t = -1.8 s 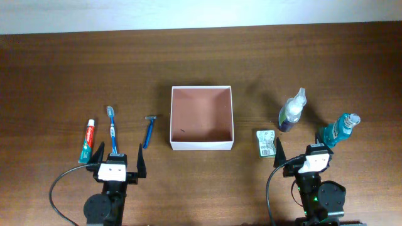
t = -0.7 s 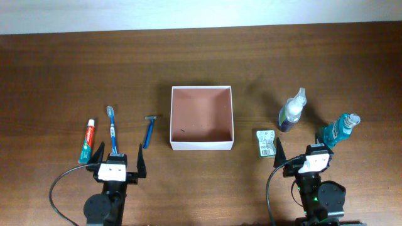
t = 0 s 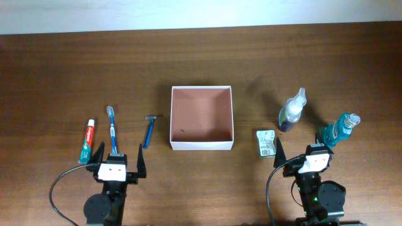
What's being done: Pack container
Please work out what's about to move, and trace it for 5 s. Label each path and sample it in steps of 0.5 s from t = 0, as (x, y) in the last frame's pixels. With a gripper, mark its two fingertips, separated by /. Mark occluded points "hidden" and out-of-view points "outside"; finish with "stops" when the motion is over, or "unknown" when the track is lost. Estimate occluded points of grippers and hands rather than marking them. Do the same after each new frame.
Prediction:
robot's left gripper: (105, 143)/(139, 145) (106, 145)/(139, 147) (99, 129)/(135, 131) (105, 130)/(139, 132) stops
robot's right gripper: (279, 139)/(312, 135) (277, 140)/(308, 139) (284, 125)/(318, 125) (284, 107)/(318, 111) (283, 101)/(309, 106) (291, 103)/(300, 105) (292, 103)/(300, 105) (291, 98)/(302, 101) (293, 100)/(300, 101) (297, 97)/(300, 98) (296, 90)/(300, 91)

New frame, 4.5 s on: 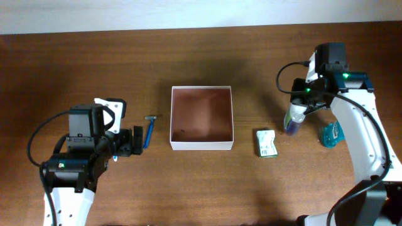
clear pump bottle with purple liquid: (296, 112) (299, 110) (255, 109) (223, 105) (212, 101) (210, 101) (208, 104) (208, 101) (208, 105) (213, 104) (217, 102)
robot's right gripper: (297, 97)/(300, 98) (296, 90)/(300, 91) (244, 74)/(249, 73) (213, 77)/(217, 76) (205, 68)/(208, 68) (203, 70)/(206, 69) (199, 74)/(202, 73) (199, 58)/(203, 58) (206, 76)/(210, 75) (218, 78)/(221, 78) (217, 76)/(220, 76)

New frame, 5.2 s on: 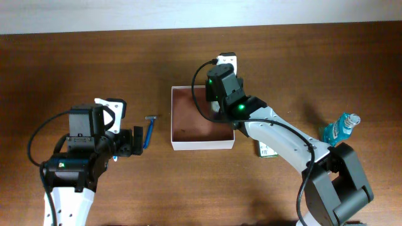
teal mouthwash bottle: (339, 130) (339, 130) (339, 130) (339, 130) (339, 130) (339, 130) (339, 130) (338, 131) (336, 132) (337, 125) (291, 102)
robot's right gripper: (213, 77)/(224, 76) (211, 85)/(229, 83) (283, 97)/(319, 106) (343, 104)/(377, 124) (337, 107)/(369, 123) (332, 117)/(362, 133) (331, 122)/(350, 133) (334, 124)/(346, 131) (336, 125)/(344, 129) (335, 120)/(342, 124) (300, 100)/(309, 100)

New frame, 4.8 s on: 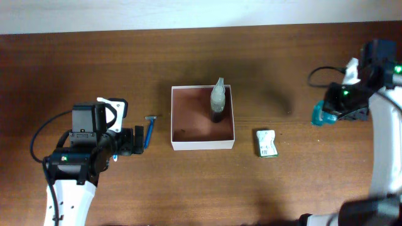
teal mouthwash bottle: (329, 112) (235, 87) (187, 92) (197, 94) (205, 97) stops
robot's right gripper: (323, 109)/(331, 112) (236, 98)/(245, 95) (183, 96)/(191, 94) (198, 98)/(205, 97) (200, 99)/(209, 98) (195, 100)/(212, 98) (229, 76)/(263, 73) (260, 116)/(291, 119) (252, 142)/(280, 144) (260, 146)/(273, 147) (262, 146)/(270, 147)

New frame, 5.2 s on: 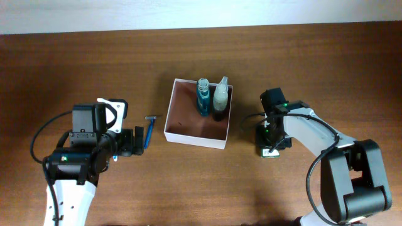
green and white soap packet: (269, 144) hidden hidden (203, 127) (198, 129) (196, 129) (199, 131) (203, 132) stops
robot's left gripper: (109, 132)/(142, 134) (109, 132)/(142, 134) (109, 132)/(142, 134) (109, 133)/(142, 135) (109, 131)/(142, 133) (127, 119)/(136, 119) (159, 128)/(165, 130) (156, 131)/(170, 135) (127, 120)/(155, 122) (131, 133)/(158, 135) (140, 138)/(151, 139)
robot's right gripper: (262, 146)/(270, 147) (262, 117)/(263, 117) (216, 121)/(217, 121) (210, 127)/(217, 122) (276, 99)/(298, 100) (315, 121)/(336, 131) (312, 122)/(332, 131) stops

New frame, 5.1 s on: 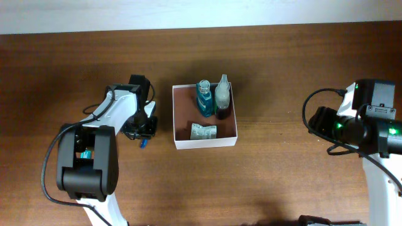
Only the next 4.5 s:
blue razor: (147, 131) (145, 125) (143, 118) hidden hidden hidden (187, 117) hidden (188, 119) (188, 119)
robot's left gripper: (142, 138)/(149, 139) (145, 138)/(146, 138) (143, 122)/(144, 122) (186, 115)/(187, 117) (187, 117)/(189, 118) (186, 114)/(188, 114) (178, 116)/(186, 117) (165, 114)/(183, 115) (89, 114)/(118, 107) (105, 128)/(131, 124)

